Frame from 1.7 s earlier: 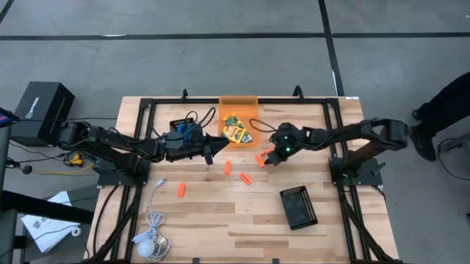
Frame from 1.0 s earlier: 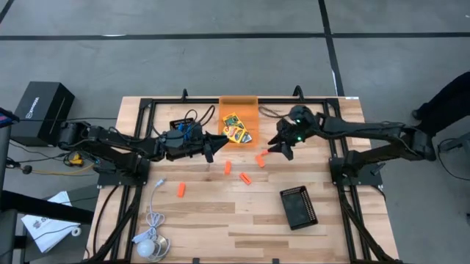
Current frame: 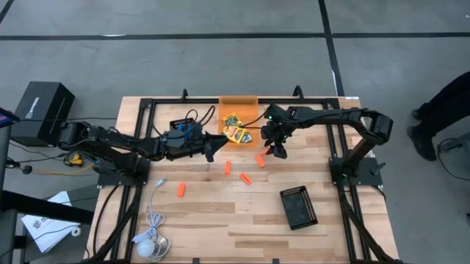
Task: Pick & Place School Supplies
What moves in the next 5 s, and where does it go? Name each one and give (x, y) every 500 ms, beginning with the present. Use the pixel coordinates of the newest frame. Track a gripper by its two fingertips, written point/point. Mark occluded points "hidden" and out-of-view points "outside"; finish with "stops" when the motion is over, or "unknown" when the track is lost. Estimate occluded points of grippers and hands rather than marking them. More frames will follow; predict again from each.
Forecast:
orange block: (267, 153) (267, 153) (267, 153) (267, 153) (267, 153) (269, 154) (279, 159) (290, 188) (291, 199) (289, 207) (289, 208)
robot's right gripper: (266, 154)/(265, 147) (266, 153)/(265, 146) (266, 157)/(265, 150) (266, 154)/(266, 148) (268, 155)/(268, 149) (270, 155)/(270, 155) (280, 163)/(280, 162) (295, 192)/(295, 192) (292, 202)/(292, 201) (286, 196)/(286, 191) (273, 156)/(273, 155)

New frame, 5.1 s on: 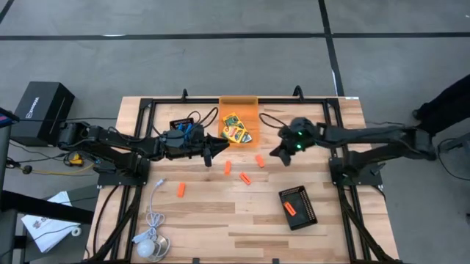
robot's right gripper: (269, 155)/(269, 155) (258, 161)/(258, 161) (259, 159)/(259, 159) (262, 159)/(262, 159) (262, 164)/(262, 164) (264, 164)/(264, 164) (266, 163)/(266, 163) (268, 161)/(268, 161) (279, 146)/(279, 146) (275, 147)/(279, 144) (262, 148)/(267, 145)

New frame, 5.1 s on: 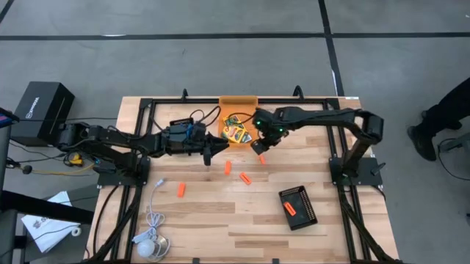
orange block: (261, 159) (261, 159) (261, 159) (261, 159) (262, 159) (264, 156) (267, 150) (285, 175) (292, 210) stops
robot's left gripper: (228, 142)/(229, 145) (229, 151)/(229, 154) (229, 152)/(229, 156) (228, 153)/(228, 157) (228, 154)/(228, 157) (228, 155)/(228, 159) (228, 154)/(228, 157) (228, 151)/(228, 155) (228, 148)/(228, 152) stops
robot's right gripper: (260, 150)/(265, 147) (259, 156)/(265, 153) (259, 156)/(266, 153) (258, 160)/(266, 157) (258, 164)/(264, 161) (261, 162)/(263, 161) (265, 153)/(266, 152) (283, 178)/(284, 177) (292, 209)/(294, 208) (291, 207)/(300, 202) (277, 172)/(281, 168)

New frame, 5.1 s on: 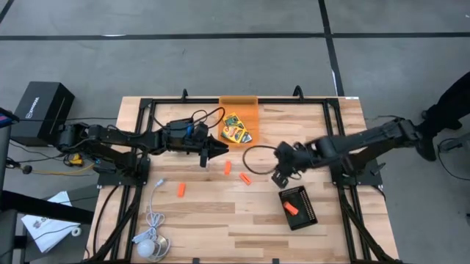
robot's left gripper: (229, 147)/(229, 150) (228, 144)/(229, 148) (212, 129)/(212, 133) (192, 124)/(192, 128) (192, 129)/(192, 133) (193, 133)/(193, 136) stops
robot's right gripper: (275, 167)/(276, 166) (249, 168)/(249, 168) (249, 173)/(249, 173) (245, 174)/(245, 174) (246, 176)/(246, 176) (247, 180)/(247, 180) (247, 179)/(247, 179) (249, 172)/(249, 172) (245, 170)/(245, 170) (246, 178)/(246, 178) (246, 180)/(246, 180)

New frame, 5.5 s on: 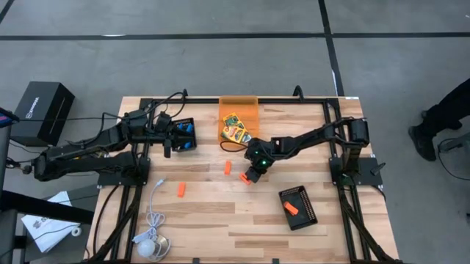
robot's right gripper: (248, 179)/(248, 179) (249, 177)/(249, 177) (251, 172)/(251, 172) (243, 176)/(243, 176) (246, 178)/(246, 178) (242, 181)/(242, 181) (244, 177)/(244, 177) (249, 178)/(249, 178) (251, 173)/(251, 173) (251, 154)/(251, 154) (249, 165)/(252, 163)

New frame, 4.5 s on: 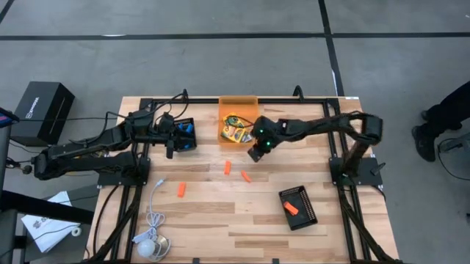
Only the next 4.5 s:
robot's left gripper: (195, 136)/(196, 139) (195, 135)/(196, 139) (195, 142)/(195, 146) stops
robot's right gripper: (251, 154)/(251, 154) (249, 165)/(252, 163) (239, 177)/(246, 173) (244, 177)/(251, 172) (245, 176)/(252, 171) (242, 173)/(249, 168) (233, 161)/(239, 157) (241, 150)/(247, 144) (238, 170)/(245, 164) (242, 176)/(248, 170)

